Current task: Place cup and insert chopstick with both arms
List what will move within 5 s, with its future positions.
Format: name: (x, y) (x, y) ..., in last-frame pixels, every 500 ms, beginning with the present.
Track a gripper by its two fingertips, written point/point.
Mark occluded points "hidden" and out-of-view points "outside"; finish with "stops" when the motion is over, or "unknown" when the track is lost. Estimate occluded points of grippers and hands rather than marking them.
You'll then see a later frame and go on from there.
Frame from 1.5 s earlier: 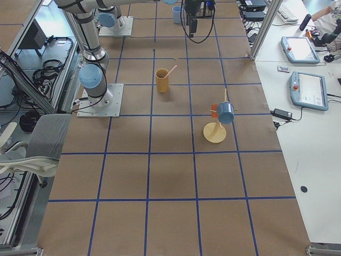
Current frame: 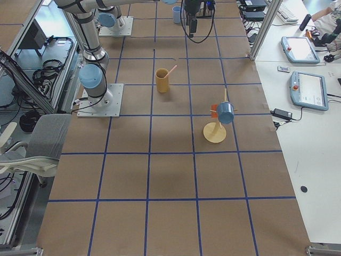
robot's left gripper: outside outside outside outside outside outside outside outside/(177, 2) (174, 5)/(174, 12) (175, 9)/(175, 15) (176, 13)/(176, 14)
robot's right gripper: (188, 26)/(191, 37) (188, 26)/(191, 37) (188, 26)/(191, 37) (188, 26)/(191, 37) (188, 26)/(191, 37) (188, 26)/(191, 37) (188, 26)/(191, 37) (188, 26)/(190, 38) (183, 37)/(184, 48) (177, 53)/(175, 64) (175, 59)/(171, 69)

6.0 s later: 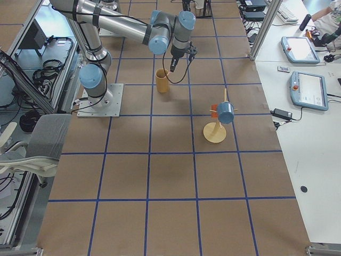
pink chopstick: (167, 76) (171, 70) (175, 65) (180, 60) (184, 55) (188, 53) (197, 47) (202, 39) (203, 34) (200, 33) (200, 38)
robot's left gripper: (185, 18)/(186, 18) (187, 31)/(187, 31) (191, 39)/(191, 39) (199, 44)/(200, 44) (202, 46)/(202, 46) (201, 41)/(206, 44) (202, 18)/(207, 24) outside outside outside outside
robot's right gripper: (173, 68)/(172, 72) (174, 68)/(174, 69) (180, 61)/(180, 62) (187, 48)/(187, 49) (191, 44)/(190, 45) (195, 41)/(194, 42) (201, 37)/(201, 38) (209, 27)/(209, 28) (206, 21)/(206, 22) (202, 22)/(202, 23) (203, 26)/(204, 27)

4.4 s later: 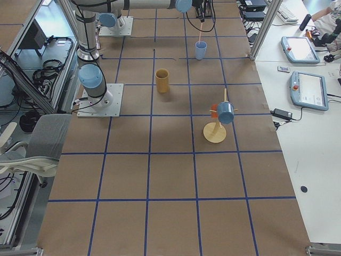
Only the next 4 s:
pink chopstick: (200, 33) (200, 36) (201, 42) (204, 44) (208, 44) stops
robot's right gripper: (203, 21)/(203, 22) (203, 25)/(203, 26) (204, 30)/(204, 31) (203, 32)/(203, 34) (205, 25)/(205, 29) (196, 29)/(197, 35) (184, 28)/(187, 36) (179, 26)/(184, 37) (176, 28)/(180, 39)

